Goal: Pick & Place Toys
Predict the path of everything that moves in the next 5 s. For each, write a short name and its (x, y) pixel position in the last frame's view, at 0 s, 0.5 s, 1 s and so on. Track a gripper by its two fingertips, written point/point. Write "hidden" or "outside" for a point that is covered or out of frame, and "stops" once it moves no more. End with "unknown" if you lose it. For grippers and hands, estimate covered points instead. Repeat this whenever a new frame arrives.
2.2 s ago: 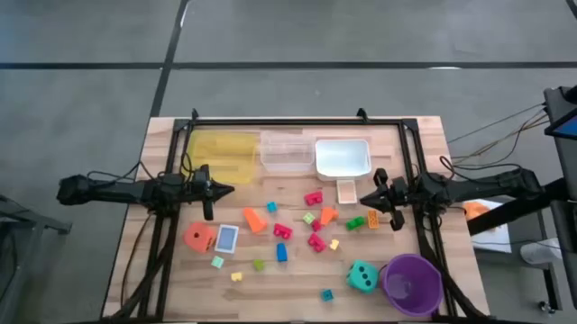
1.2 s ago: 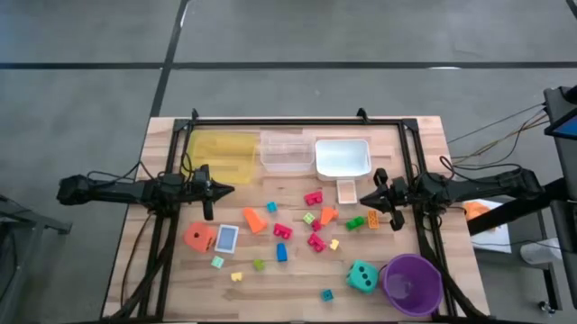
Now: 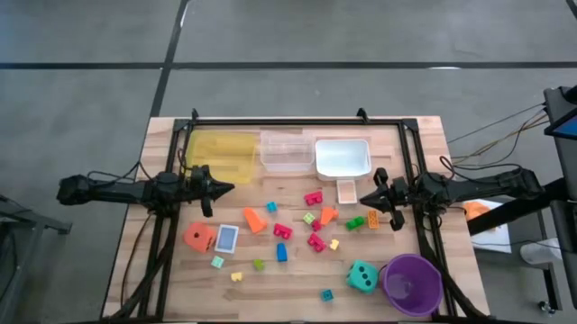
robot's left gripper: (235, 187)/(235, 187) (234, 189)/(234, 190) (233, 191)/(234, 192) (240, 189)/(242, 197) (246, 195)/(247, 206) (250, 197)/(249, 210) (256, 207)/(252, 221) (257, 203)/(249, 224) (256, 207)/(245, 226) (256, 212)/(247, 225) (254, 215)/(250, 221)
robot's right gripper: (360, 202)/(360, 201) (371, 193)/(371, 192) (363, 190)/(363, 189) (351, 194)/(350, 193) (350, 196)/(350, 195) (350, 207)/(347, 194) (340, 207)/(338, 194) stops

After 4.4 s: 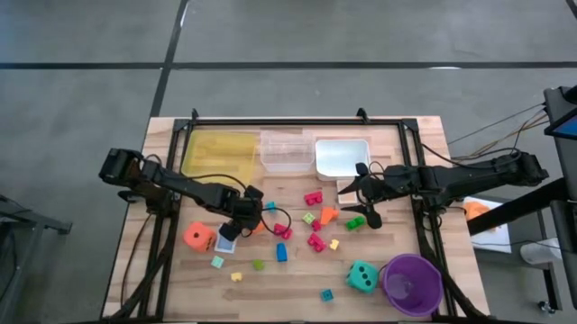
orange wedge block: (255, 220) (255, 220) (263, 216) (251, 172) (247, 163) (242, 155) (243, 157) (244, 160) (243, 162) (242, 163) (238, 164)
robot's left gripper: (256, 210)/(246, 225) (254, 216)/(249, 222) (258, 210)/(255, 218) (241, 171)/(244, 178) (225, 151)/(230, 156) (230, 159)/(234, 164) (232, 162)/(236, 167) stops

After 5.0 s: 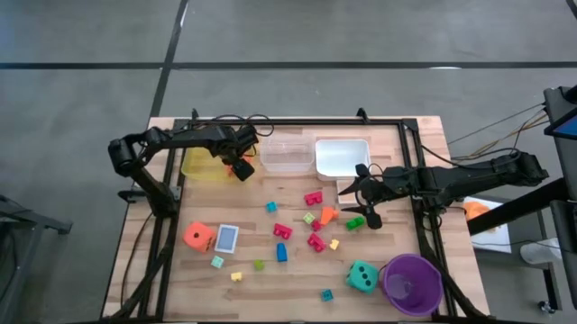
robot's left gripper: (232, 160)/(238, 167) (228, 162)/(233, 171) (224, 170)/(232, 177) (249, 186)/(255, 195) (258, 191)/(263, 201) (267, 195)/(270, 205) (268, 202)/(270, 212) (269, 197)/(273, 213) (268, 196)/(274, 215) (269, 199)/(273, 212) (269, 203)/(271, 209)

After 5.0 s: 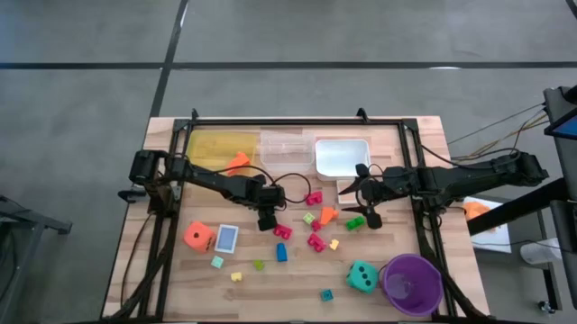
robot's left gripper: (269, 203)/(271, 209) (267, 201)/(269, 208) (235, 160)/(240, 165) (216, 158)/(222, 161) (218, 162)/(224, 165) (217, 166)/(223, 169) (217, 167)/(223, 169) (212, 169)/(231, 174) (215, 170)/(232, 175) (206, 176)/(223, 183) (205, 191)/(222, 202)

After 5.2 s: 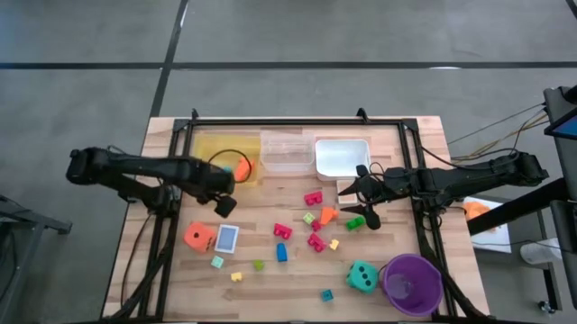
robot's left gripper: (208, 198)/(224, 209) (206, 214)/(222, 226) (194, 223)/(212, 237) (196, 230)/(214, 245) (196, 230)/(214, 244) (202, 224)/(219, 239) (205, 231)/(220, 248) (201, 230)/(216, 247) (194, 234)/(212, 248) (190, 235)/(207, 249) (187, 232)/(204, 245)

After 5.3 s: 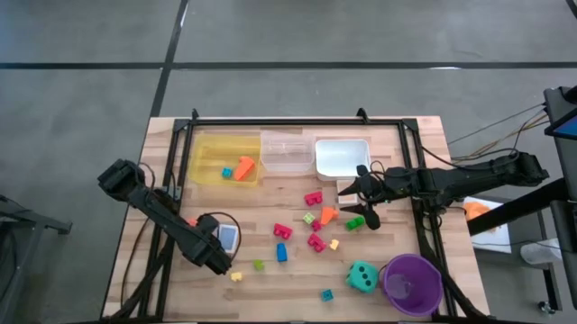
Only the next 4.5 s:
large orange die: (199, 234) (199, 233) (200, 233) (201, 233) (205, 232) (208, 231) (213, 226) (221, 219) (235, 207) (252, 190)
robot's left gripper: (187, 231)/(204, 243) (186, 231)/(204, 243) (188, 229)/(205, 240) (190, 230)/(201, 238) (191, 230)/(201, 238) (197, 231)/(207, 239) (200, 228)/(210, 236) (208, 216)/(217, 223) (225, 204)/(234, 212) (245, 188)/(252, 197)

